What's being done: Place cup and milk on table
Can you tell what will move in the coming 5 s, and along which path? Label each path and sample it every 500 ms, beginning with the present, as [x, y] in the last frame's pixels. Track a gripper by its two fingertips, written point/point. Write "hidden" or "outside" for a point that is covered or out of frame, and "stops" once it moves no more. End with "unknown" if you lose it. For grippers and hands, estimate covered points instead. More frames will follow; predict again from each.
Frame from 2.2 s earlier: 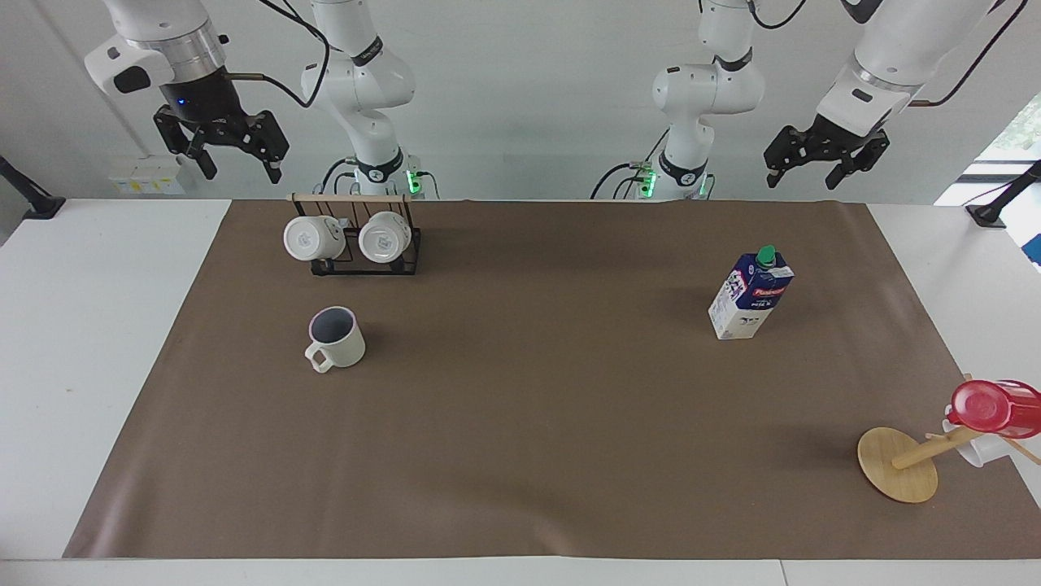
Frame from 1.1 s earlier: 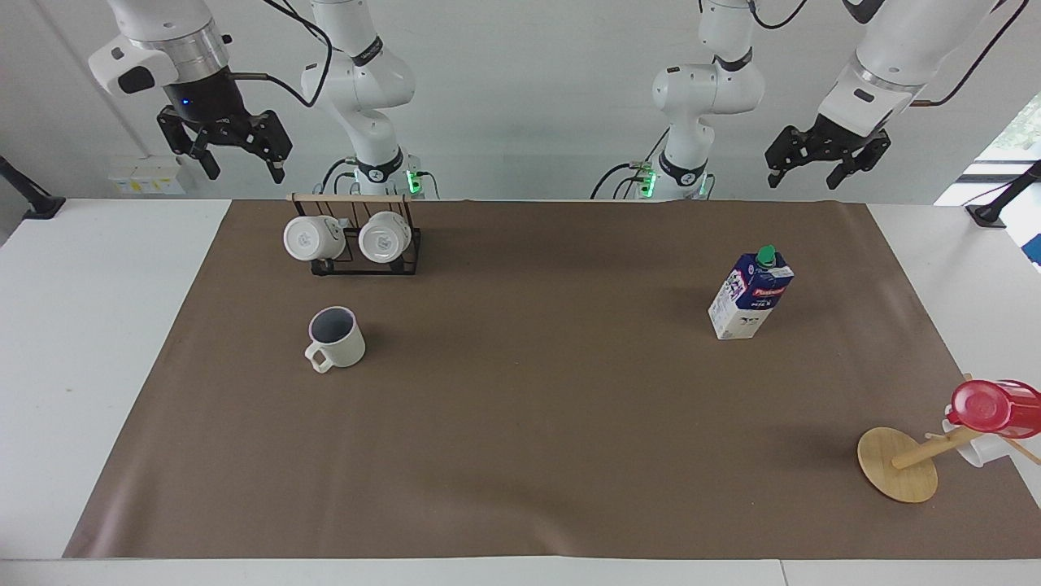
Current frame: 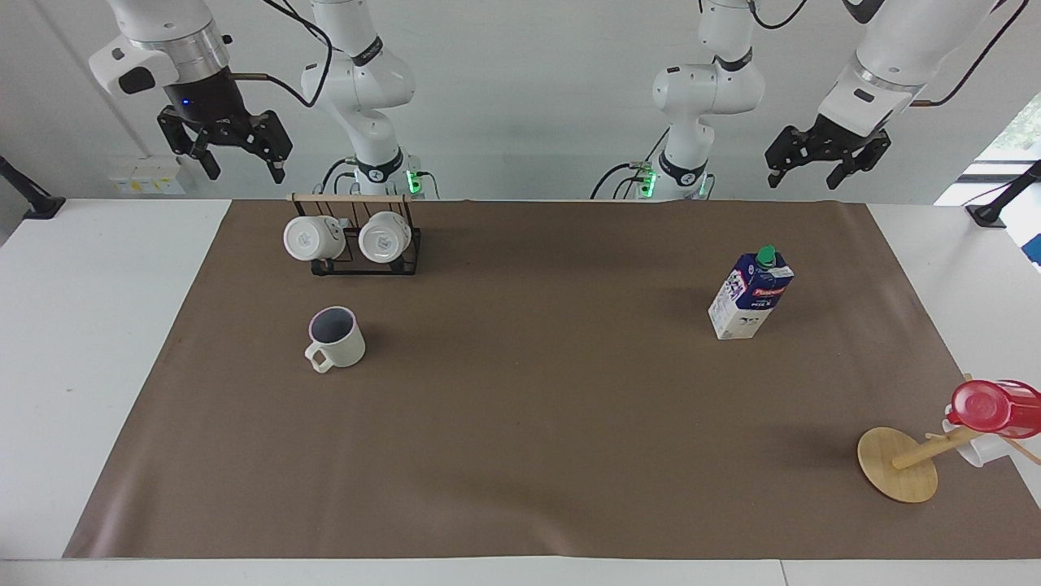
robot's right gripper: [217, 175]/[277, 179] [217, 175]/[277, 179] [227, 186]/[286, 190] [258, 223]/[315, 226] [290, 285]/[344, 286] [317, 323]/[367, 324] [327, 334]/[374, 334] [329, 339]/[374, 340] [344, 342]/[362, 343] [354, 343]/[356, 343] [356, 329]/[359, 330]

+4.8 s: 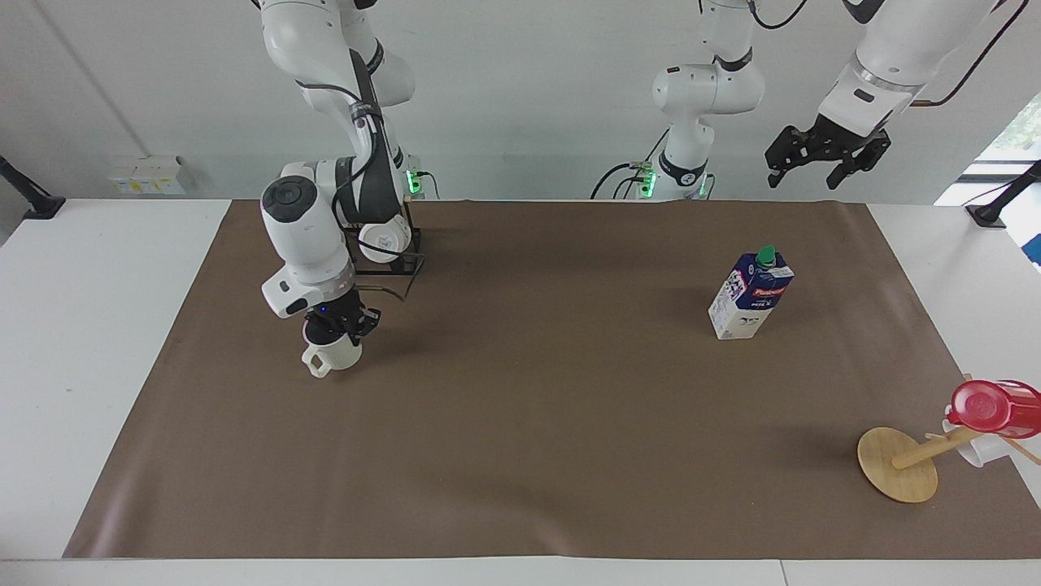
white mug with dark interior: [332, 345] [355, 319] [424, 303] [472, 299] [501, 303] stops
robot's left gripper: [776, 184]/[830, 184] [776, 184]/[830, 184] [776, 184]/[830, 184] [776, 183]/[830, 184] [776, 184]/[830, 185] [774, 214]/[824, 213] [760, 251]/[809, 251] [750, 254]/[799, 255] [745, 262]/[792, 262] [740, 267]/[787, 268] [738, 268]/[780, 270]
robot's right gripper: [353, 343]/[355, 343] [376, 316]/[378, 316] [447, 300]/[449, 300] [495, 299]/[497, 300] [521, 306]/[523, 307] [523, 309]/[525, 309] [525, 308]/[527, 308] [522, 307]/[527, 308] [515, 307]/[534, 310] [500, 296]/[545, 303] [437, 282]/[486, 286]

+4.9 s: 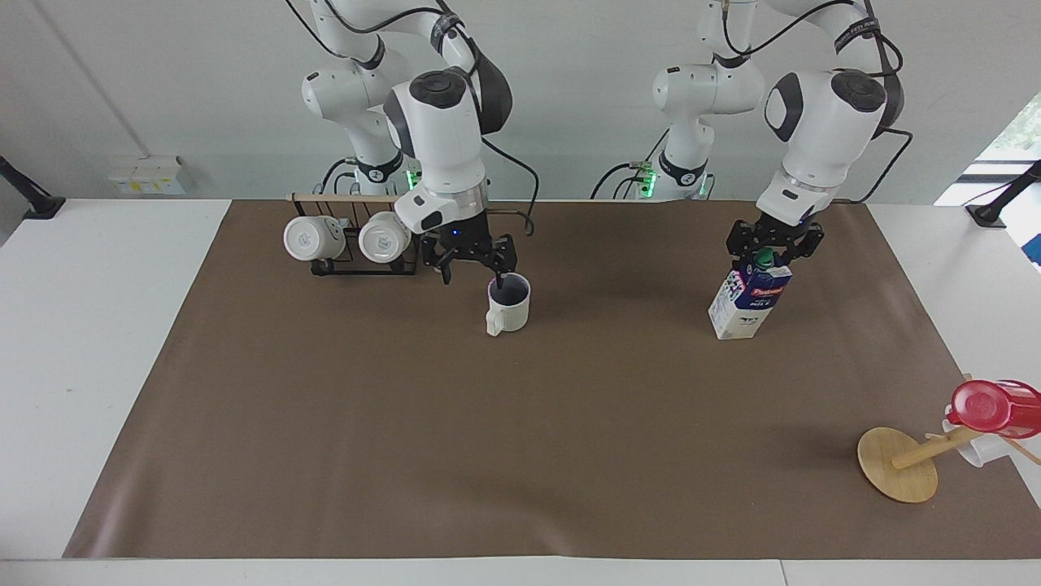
blue and white milk carton: [750, 295] [748, 295] [748, 294] [730, 290] [692, 280] [652, 278] [611, 292] [591, 293] [584, 290] stops
robot's left gripper: [738, 268]/[780, 269] [740, 270]/[778, 271] [743, 271]/[775, 271] [748, 269]/[780, 270] [684, 253]/[715, 252] [647, 249]/[678, 249] [594, 272]/[623, 272] [583, 269]/[612, 269] [573, 267]/[603, 266] [569, 266]/[608, 265] [565, 262]/[612, 262]
robot's right gripper: [452, 283]/[500, 287] [350, 278]/[401, 282] [272, 242]/[324, 248] [238, 201]/[294, 207] [203, 167]/[262, 173] [220, 185]/[279, 190] [214, 172]/[273, 178] stops

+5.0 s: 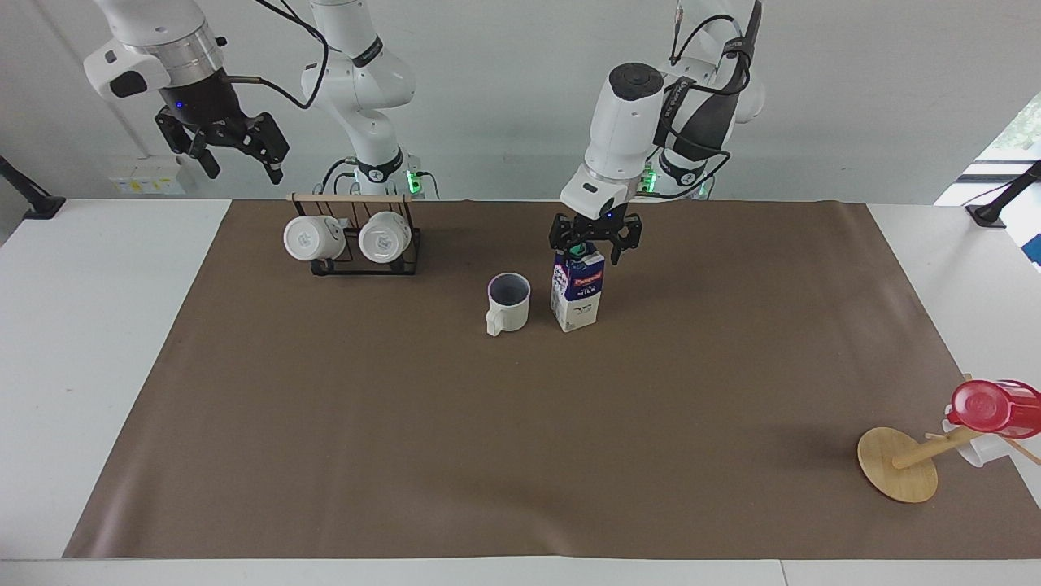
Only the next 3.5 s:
robot's left gripper: [565, 263]/[612, 262] [581, 236]/[630, 234] [662, 222]/[712, 216] [742, 220]/[796, 218] [780, 210]/[836, 208] [794, 210]/[849, 207] [791, 208]/[846, 205] [782, 207]/[837, 206]

